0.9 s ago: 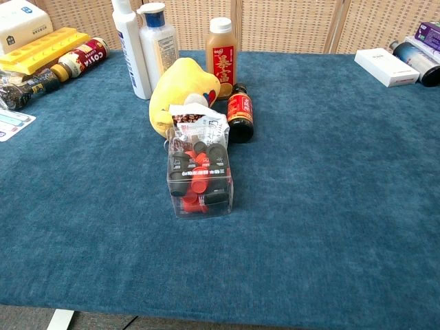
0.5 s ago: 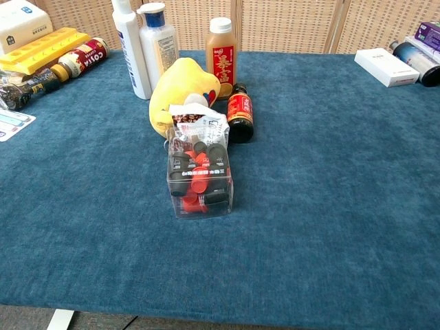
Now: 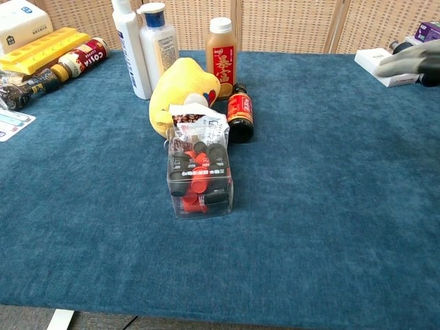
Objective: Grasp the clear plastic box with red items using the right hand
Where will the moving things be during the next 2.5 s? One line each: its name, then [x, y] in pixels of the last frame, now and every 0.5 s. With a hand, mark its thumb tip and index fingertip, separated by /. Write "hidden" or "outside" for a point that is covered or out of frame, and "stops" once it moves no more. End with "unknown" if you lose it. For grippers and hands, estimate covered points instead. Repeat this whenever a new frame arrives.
clear plastic box with red and black items: [199, 175] [199, 175] [199, 175] [199, 175] [201, 177] [221, 173]
robot hand: [439, 120]/[377, 72] [352, 169]/[267, 122] [281, 185]/[187, 146] [243, 185]/[146, 159] [234, 201]/[165, 196] [252, 197]/[186, 190]

